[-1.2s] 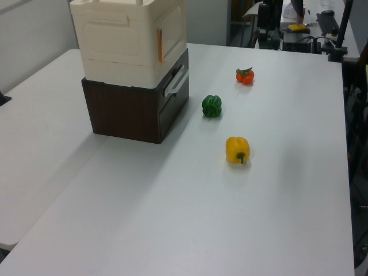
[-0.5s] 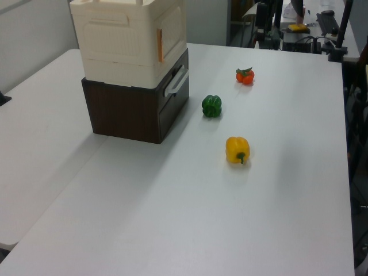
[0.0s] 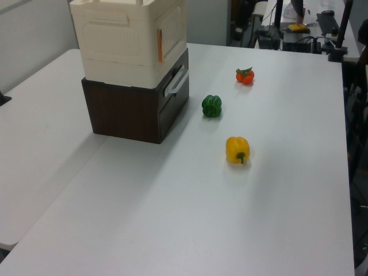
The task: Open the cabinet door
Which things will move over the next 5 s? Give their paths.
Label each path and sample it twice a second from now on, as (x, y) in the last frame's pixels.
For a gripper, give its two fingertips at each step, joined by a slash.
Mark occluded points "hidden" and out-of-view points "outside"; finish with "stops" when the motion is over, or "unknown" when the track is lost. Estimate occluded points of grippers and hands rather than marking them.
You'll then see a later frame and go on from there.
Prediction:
cream cabinet door with orange handle: (171, 32) (171, 32) (171, 32) (171, 32) (169, 33) (170, 33) (176, 33) (188, 32) (203, 30) (215, 26) (218, 24)
black robot gripper: (236, 39)/(241, 30) (191, 35)/(198, 29) (170, 35)/(178, 28) (158, 41)/(167, 34) (157, 42)/(161, 38) (159, 43)/(162, 40) (172, 42)/(174, 40) (195, 40)/(197, 37) (227, 32)/(229, 30) (250, 24)/(252, 22) (258, 26)/(259, 22)

